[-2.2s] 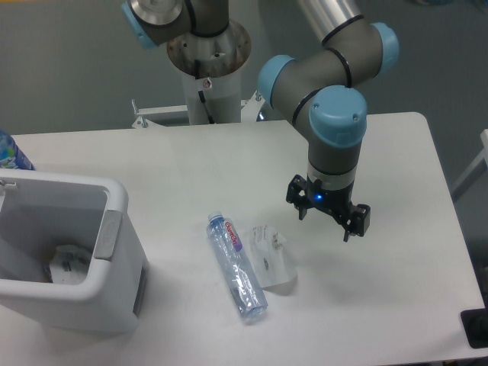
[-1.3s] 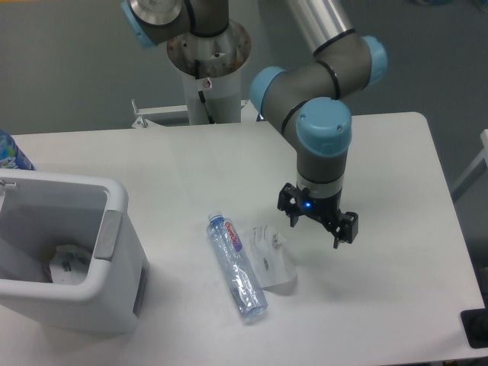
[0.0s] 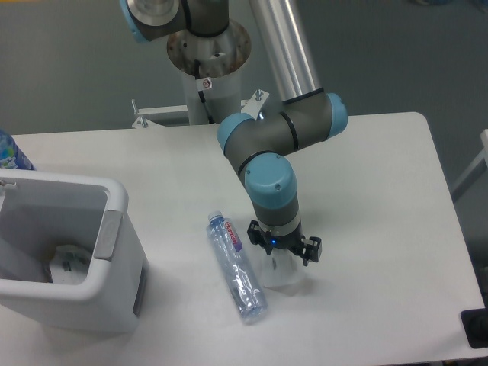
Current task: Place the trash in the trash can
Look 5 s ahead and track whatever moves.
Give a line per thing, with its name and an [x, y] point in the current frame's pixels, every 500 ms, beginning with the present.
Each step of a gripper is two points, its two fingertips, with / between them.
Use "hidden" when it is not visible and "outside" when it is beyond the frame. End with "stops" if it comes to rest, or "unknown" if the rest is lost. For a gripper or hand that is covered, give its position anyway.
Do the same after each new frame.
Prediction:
white plastic wrapper: [276, 259] [281, 263] [283, 277] [272, 292] [230, 290] [164, 271] [99, 252] [64, 253] [68, 262] stops
gripper: [307, 262]/[272, 253] [292, 260]/[287, 259] [294, 272]/[291, 271] [285, 289]/[281, 289] [246, 280]/[240, 280] [181, 259]/[174, 258] [114, 231]/[106, 230] [95, 232]/[44, 222] [98, 229]/[28, 214] [186, 252]/[119, 246] [260, 288]/[204, 291]

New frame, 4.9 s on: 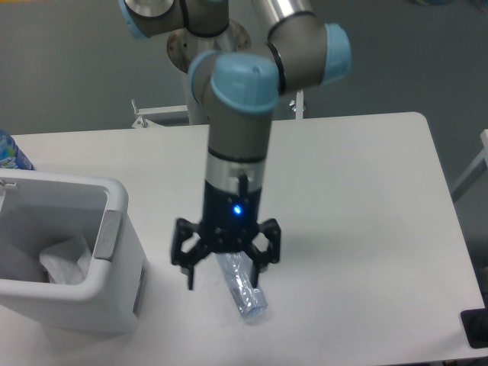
clear plastic bottle: [237, 267] [237, 267] [237, 267] [237, 267] [238, 267] [239, 266] [240, 266] [240, 269] [244, 276] [249, 281] [201, 270]
gripper: [250, 282]/[192, 284] [283, 294]/[231, 301] [285, 295]/[237, 297] [286, 298]/[241, 300] [284, 301]/[241, 302] [272, 303]/[232, 304] [256, 307]/[237, 308] [253, 312]/[234, 313] [265, 325]/[242, 326] [279, 330]/[252, 329] [238, 310]/[204, 300]

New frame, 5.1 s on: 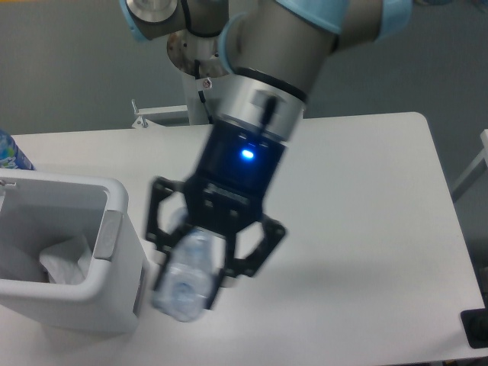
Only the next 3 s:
clear plastic bottle: [187, 267] [75, 248] [64, 250] [76, 255] hidden hidden hidden
gripper: [207, 301]/[173, 289] [65, 280]/[29, 262] outside [22, 290]/outside [137, 297]/[67, 265] [307, 286]/[250, 271] [362, 255]/[309, 249]

